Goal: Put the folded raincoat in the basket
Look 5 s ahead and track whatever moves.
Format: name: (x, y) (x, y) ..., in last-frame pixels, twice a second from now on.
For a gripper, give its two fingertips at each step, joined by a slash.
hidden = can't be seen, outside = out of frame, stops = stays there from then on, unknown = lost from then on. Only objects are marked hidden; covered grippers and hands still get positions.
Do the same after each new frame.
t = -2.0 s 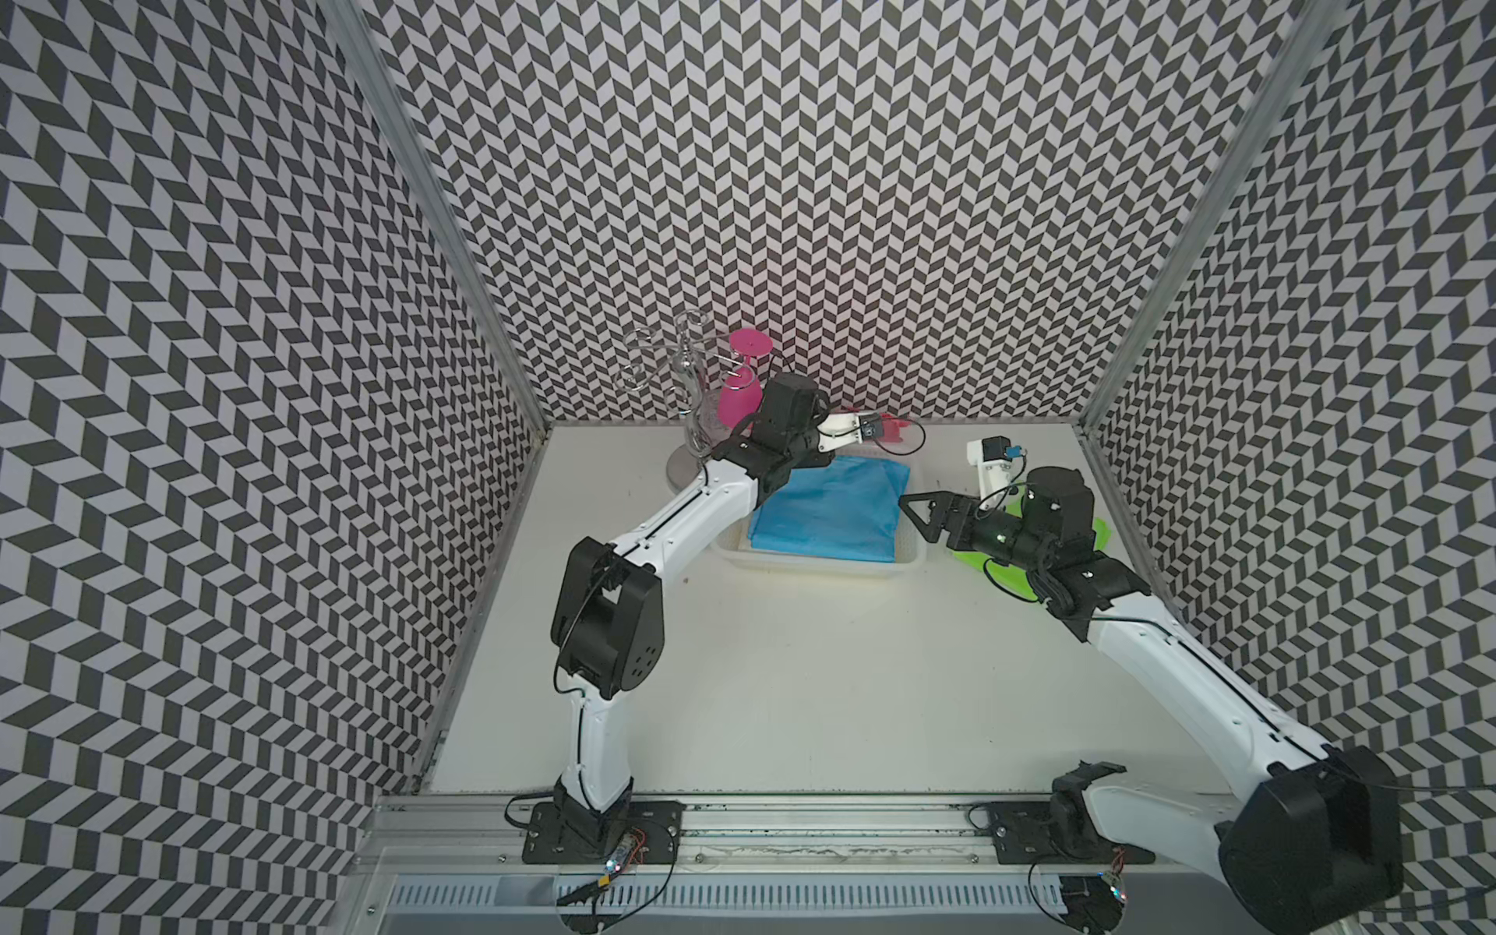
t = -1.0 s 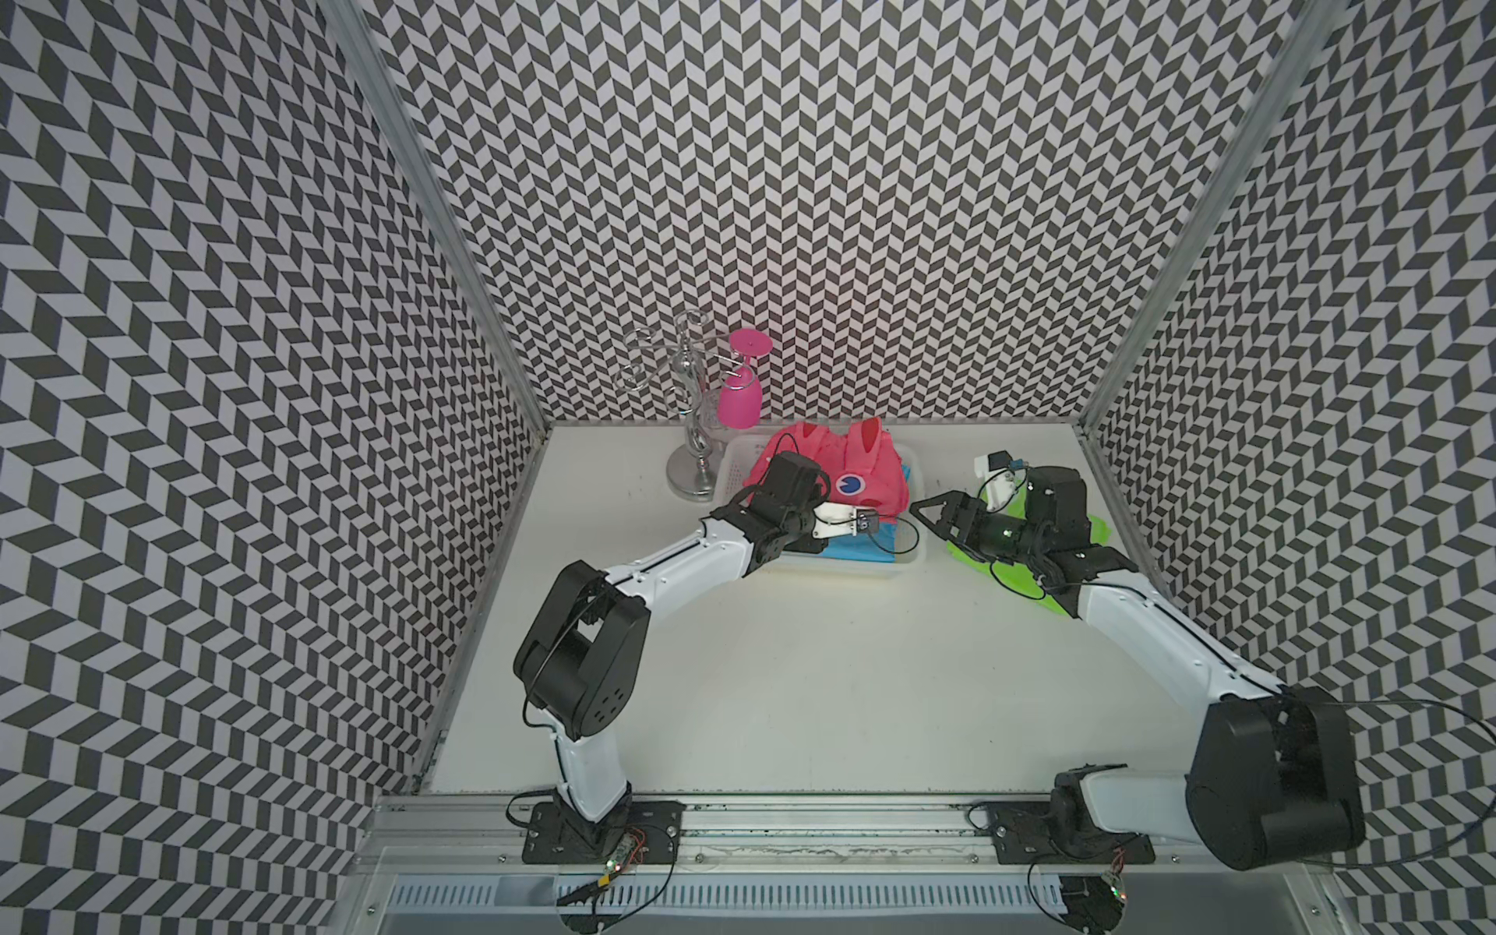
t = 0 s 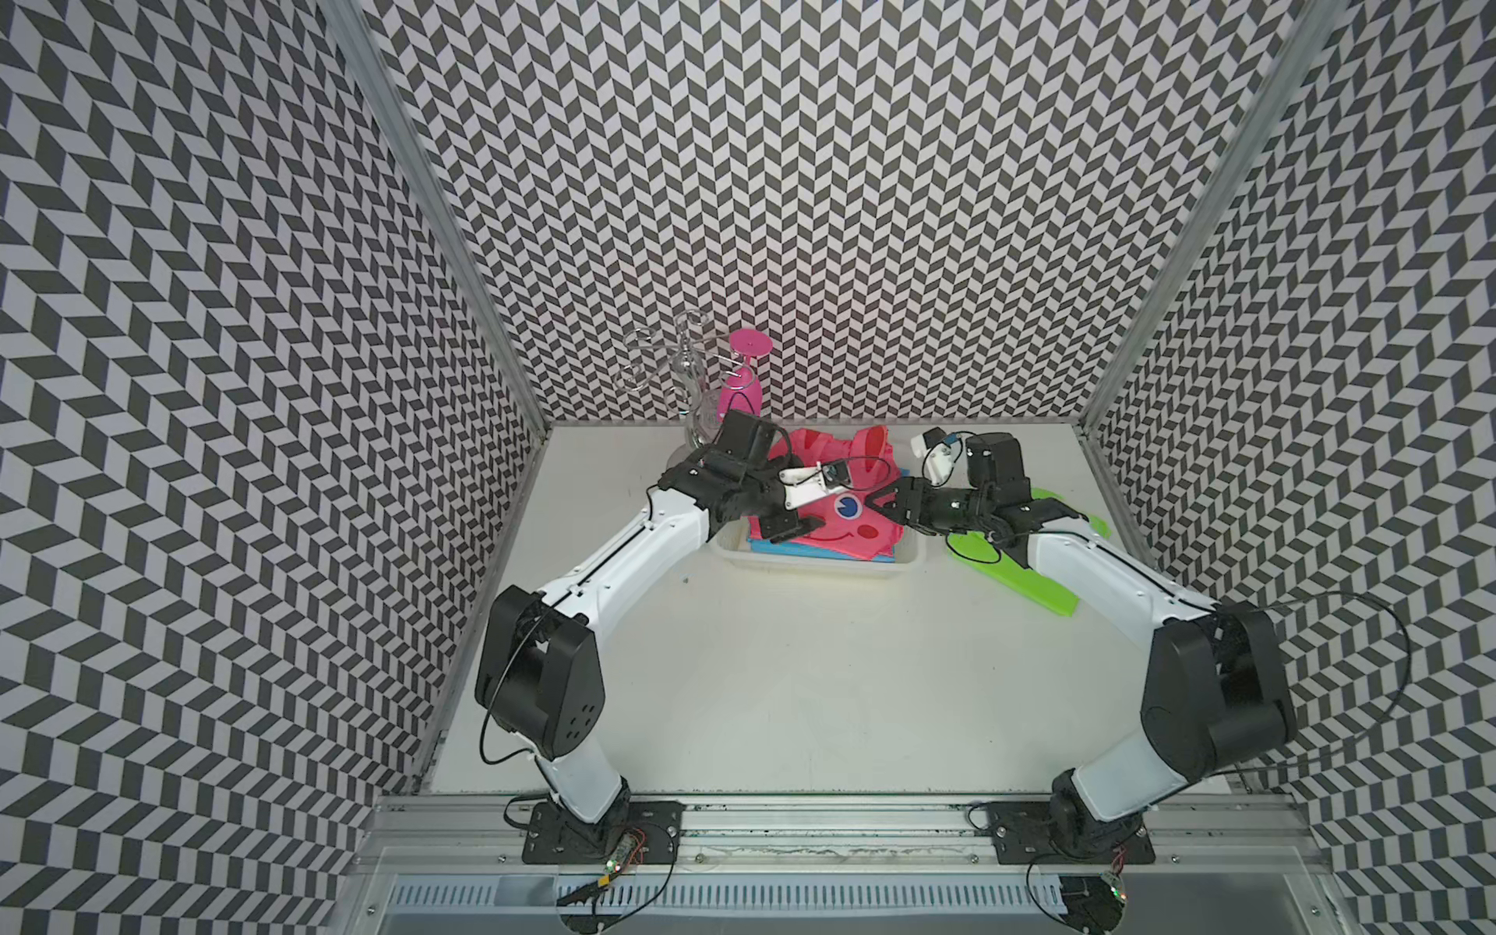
green frog raincoat: (1028, 540) (1028, 540) (1028, 540) (1028, 540) (1028, 540) (1027, 540) (1011, 544) (995, 564) (976, 587) (941, 603) (911, 629)
robot's left gripper: (810, 481)/(820, 522) (778, 517)/(786, 534) (777, 524)/(786, 539) (765, 536)/(777, 556) (731, 509)/(756, 546) (679, 499)/(722, 528) (671, 503)/(717, 537) (687, 544)/(725, 580) (717, 578)/(749, 623) (728, 587)/(753, 638) (732, 583)/(757, 630)
robot's right gripper: (865, 501)/(882, 508) (824, 538)/(831, 540) (825, 547)/(834, 547) (893, 487)/(918, 490) (1071, 542)/(1099, 570) (1073, 555)/(1099, 583) (1061, 571)/(1063, 573) (1036, 592)/(1038, 593) (1036, 594)/(1038, 594) (996, 595)/(998, 595) (977, 655)/(979, 655)

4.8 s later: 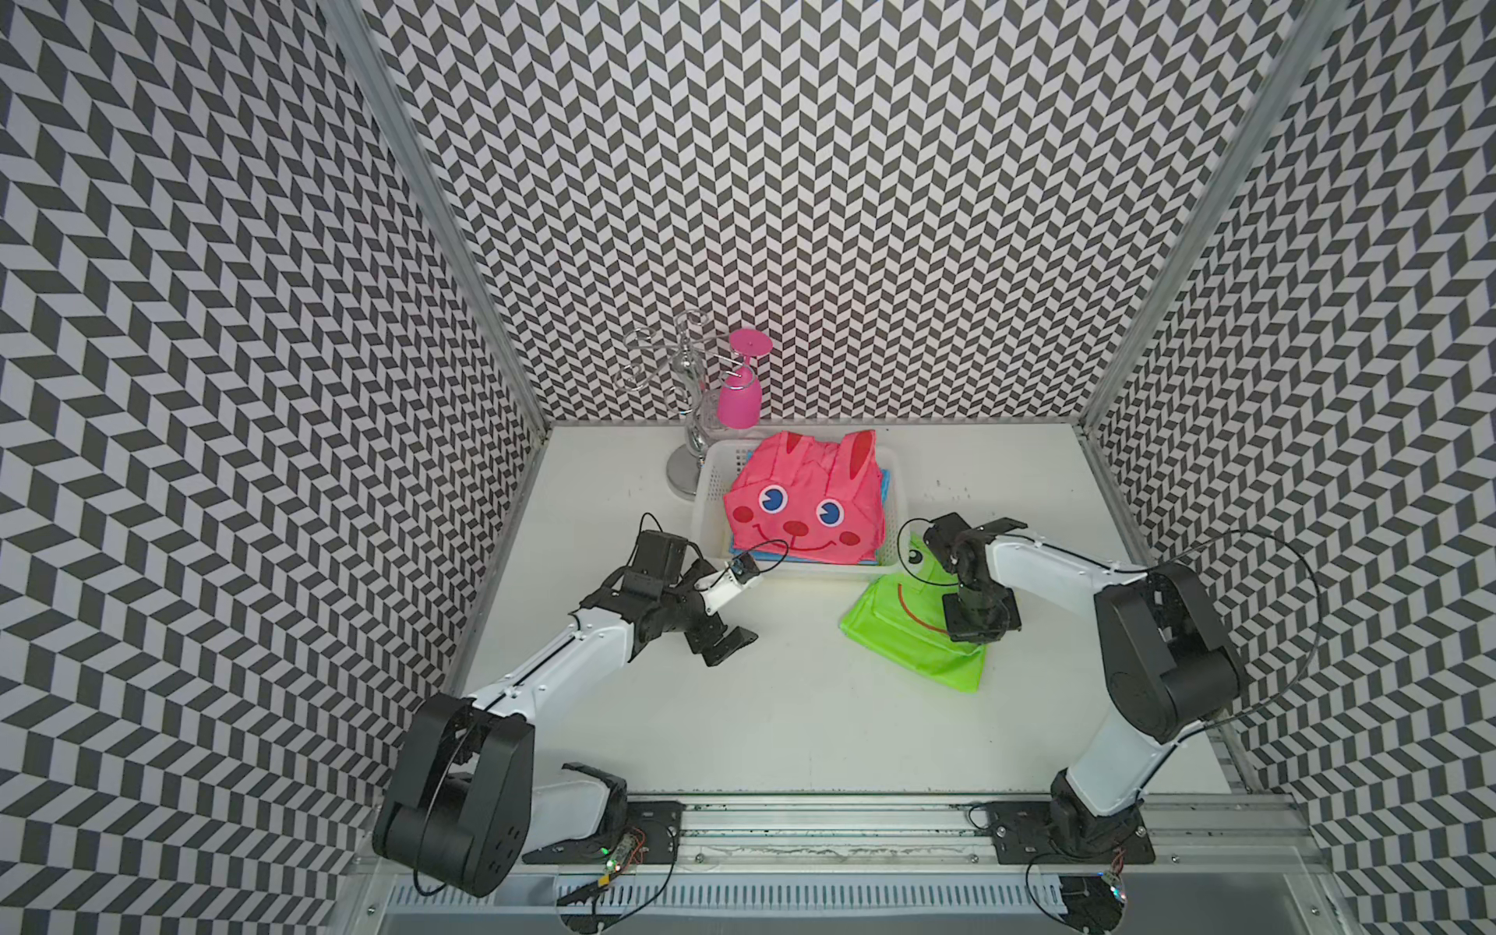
green frog raincoat: (921, 617) (897, 645) (881, 650) (886, 685) (854, 682) (822, 679) (805, 679) (799, 682) (776, 695) (762, 676) (763, 650)
robot's left gripper: (729, 587)/(754, 637) (740, 575)/(765, 621) (747, 591)/(768, 639) (748, 592)/(767, 641) (741, 585)/(763, 632) (697, 580)/(724, 620) (716, 623)/(737, 664) (725, 636)/(740, 684) (705, 599)/(722, 645) (713, 584)/(718, 637) (725, 618)/(725, 625)
robot's right gripper: (983, 641)/(985, 641) (952, 676)/(954, 676) (938, 682)/(940, 682) (943, 681)/(945, 681) (912, 670)/(913, 670) (862, 658)/(873, 660) (860, 669)/(883, 671) (847, 687)/(859, 687) (837, 702)/(838, 702) (811, 681)/(812, 678) (810, 658)/(811, 655)

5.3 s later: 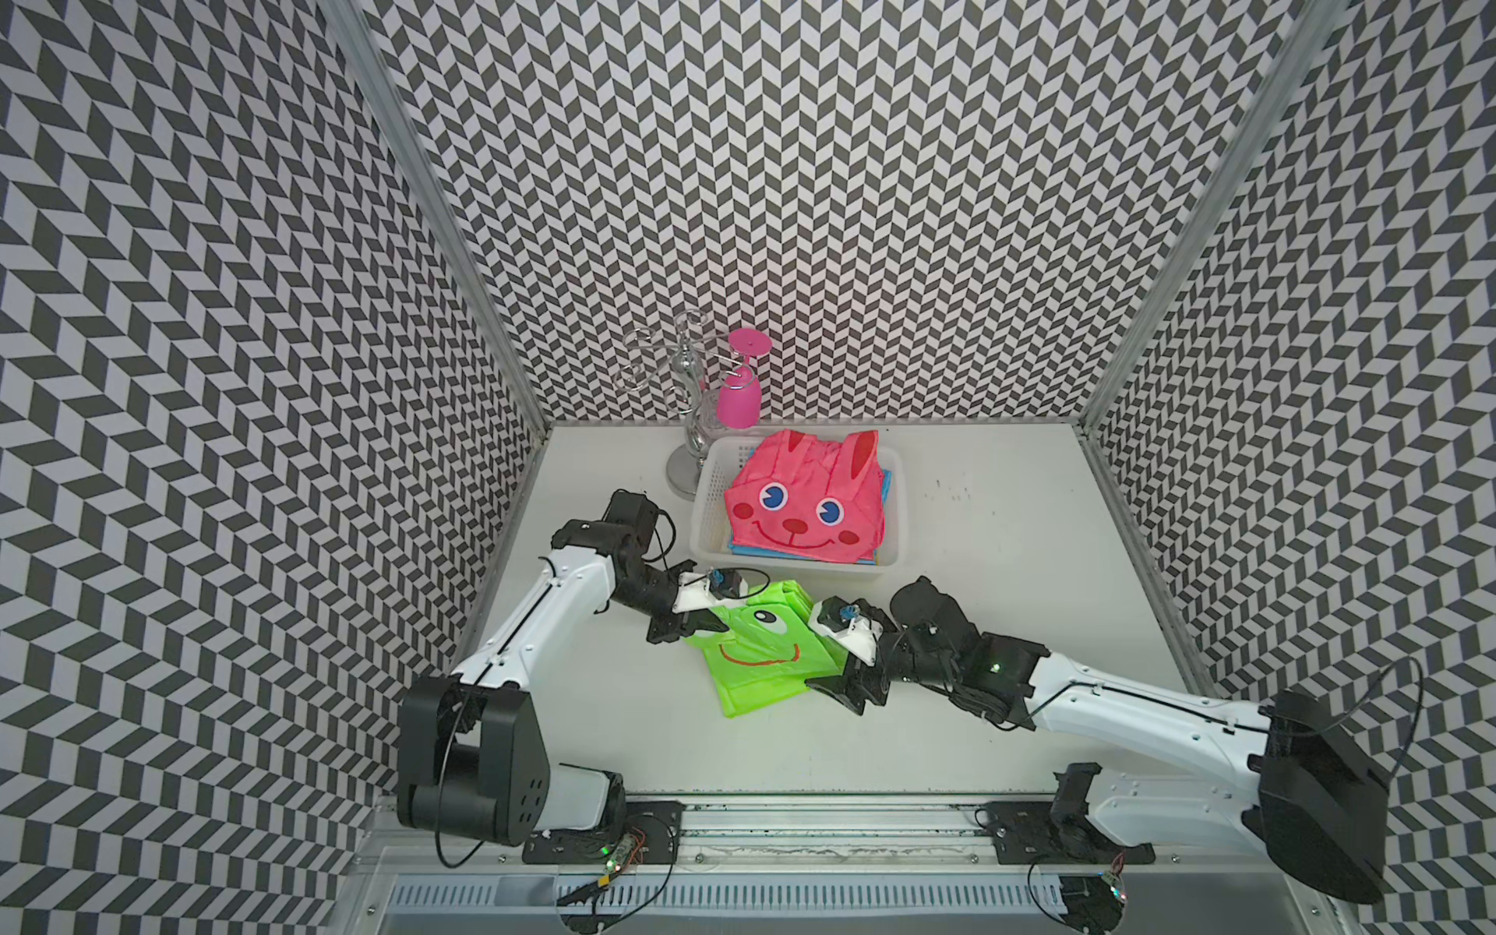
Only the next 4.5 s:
green frog raincoat: (764, 647) (774, 645) (787, 585) (794, 518) (799, 497) stops
robot's left gripper: (727, 624)/(726, 628) (734, 622)/(733, 626) (718, 554)/(714, 620) (678, 542)/(698, 600) (675, 555)/(704, 605) (670, 539)/(709, 578) (622, 556)/(676, 571) (610, 544)/(668, 553) stops
robot's right gripper: (808, 681)/(825, 624) (803, 681)/(803, 641) (809, 619)/(809, 617) (823, 492)/(824, 491) (827, 502)/(833, 505) (847, 480)/(868, 483) (928, 505)/(983, 500) (991, 562)/(1052, 566) (985, 542)/(1043, 540) (988, 529)/(1047, 530)

